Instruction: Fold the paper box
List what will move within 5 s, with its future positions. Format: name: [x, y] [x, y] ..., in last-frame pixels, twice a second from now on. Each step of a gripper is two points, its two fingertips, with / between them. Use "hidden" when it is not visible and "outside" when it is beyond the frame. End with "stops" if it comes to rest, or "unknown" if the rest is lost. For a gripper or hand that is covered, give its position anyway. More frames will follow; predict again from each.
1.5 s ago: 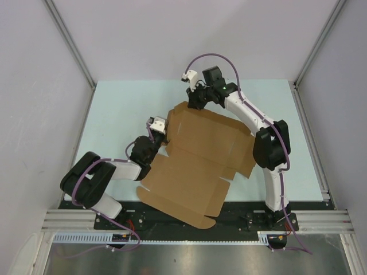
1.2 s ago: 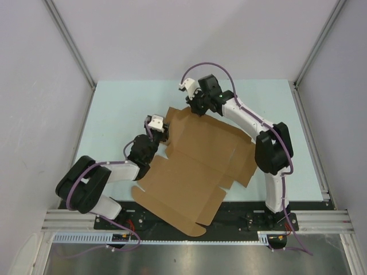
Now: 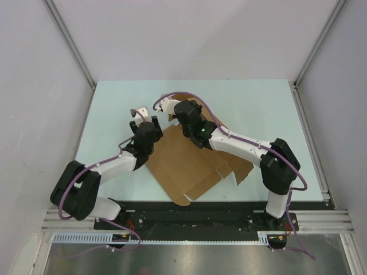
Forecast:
brown cardboard box: [196, 151] [195, 161] [195, 171] [195, 171] stops
robot's left gripper: [143, 128]/[156, 125] [139, 142]/[150, 138] [149, 146]/[157, 141] [142, 135]/[153, 128] [152, 127]/[160, 124] [165, 119]/[170, 117] [152, 115]/[160, 113] [150, 122]/[158, 120] [161, 125]/[173, 128] [167, 123]/[175, 125] [173, 123]/[173, 123]
robot's right gripper: [194, 100]/[194, 100] [191, 110]/[191, 110] [190, 120]/[190, 120] [191, 122]/[191, 122] [191, 122]/[191, 122] [190, 123]/[190, 123] [197, 118]/[197, 118] stops

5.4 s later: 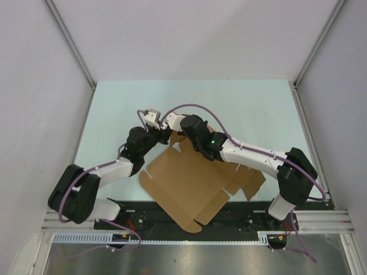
brown cardboard box: [198, 173] [198, 176] [197, 179] [196, 181] [195, 182] [196, 180] [199, 176] stops
robot's left gripper: [174, 127]/[174, 127] [173, 135]/[173, 135] [173, 140]/[173, 140] [173, 141]/[173, 141] [171, 141]/[171, 141] [169, 141]/[169, 141] [168, 139]/[168, 139] [169, 139]/[169, 139] [169, 139]/[169, 139] [170, 139]/[170, 139] [174, 140]/[174, 140]
robot's right gripper: [196, 120]/[196, 120] [193, 123]/[193, 123] [191, 127]/[191, 127] [189, 133]/[190, 129] [187, 132]/[191, 124] [186, 121]/[193, 113] [196, 106]/[204, 102] [186, 120]/[193, 116] [186, 125]/[191, 122] [186, 126]/[191, 123] [188, 124]/[194, 121]

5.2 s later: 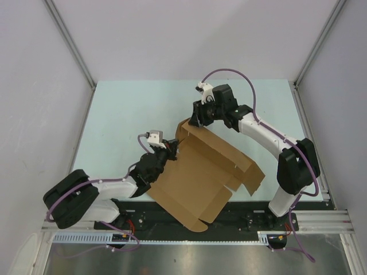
robot's left gripper: [178, 139]/[178, 139] [184, 143]/[187, 143] [180, 146]/[188, 148] [163, 138]/[176, 142] [138, 134]/[155, 132] [158, 129]/[171, 130] [168, 129]/[179, 133] [173, 129]/[184, 136] [177, 130]/[187, 138] [182, 134]/[188, 139] [182, 135]/[188, 140]

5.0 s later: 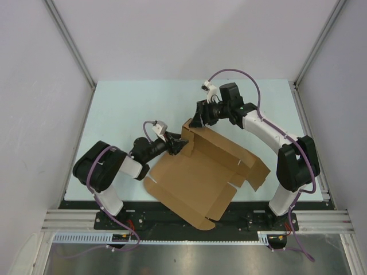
brown cardboard box: [205, 174] [205, 173] [206, 172] [205, 173] [205, 174] [205, 174] [205, 175] [204, 174] [205, 171] [206, 168] [205, 166]
robot's left gripper: [182, 135]/[188, 140] [185, 132]/[192, 138] [189, 130]/[189, 130] [188, 130]/[194, 134] [186, 132]/[193, 138] [180, 135]/[190, 142] [183, 141]/[190, 146] [187, 138]/[188, 139] [185, 137]/[186, 138] [182, 134]/[183, 134] [183, 133]/[183, 133]

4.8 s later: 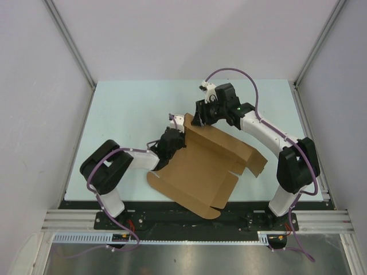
robot's left gripper: [183, 132]/[184, 133] [181, 134]/[182, 134] [173, 134]/[186, 137] [173, 129]/[190, 134] [170, 141]/[183, 143] [177, 141]/[178, 142] [165, 135]/[183, 137] [178, 130]/[179, 131] [177, 131]/[177, 131] [168, 131]/[179, 132] [175, 131]/[175, 131]

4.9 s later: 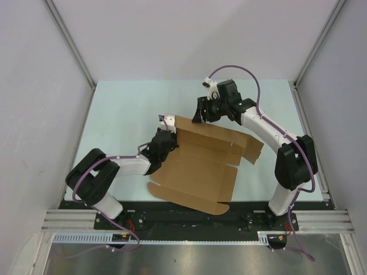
brown cardboard box: [201, 163] [195, 160] [191, 156] [191, 158] [191, 159] [191, 160] [194, 162] [196, 159] [199, 149] [200, 141] [201, 137]
robot's left gripper: [175, 131]/[175, 131] [168, 130]/[168, 130] [162, 125]/[162, 125] [164, 130]/[164, 130] [166, 127]/[166, 127] [165, 127]/[165, 127] [166, 132]/[166, 132] [165, 130]/[165, 130] [165, 118]/[165, 118] [161, 116]/[161, 116] [158, 111]/[158, 111]
robot's right gripper: [193, 121]/[201, 119] [214, 100]/[227, 99] [222, 117]/[236, 114] [223, 122]/[235, 116] [223, 126]/[233, 120] [228, 125]/[230, 124] [225, 124]/[225, 124] [213, 123]/[217, 123] [220, 116]/[235, 117] [257, 120]/[270, 124] [242, 131]/[251, 135]

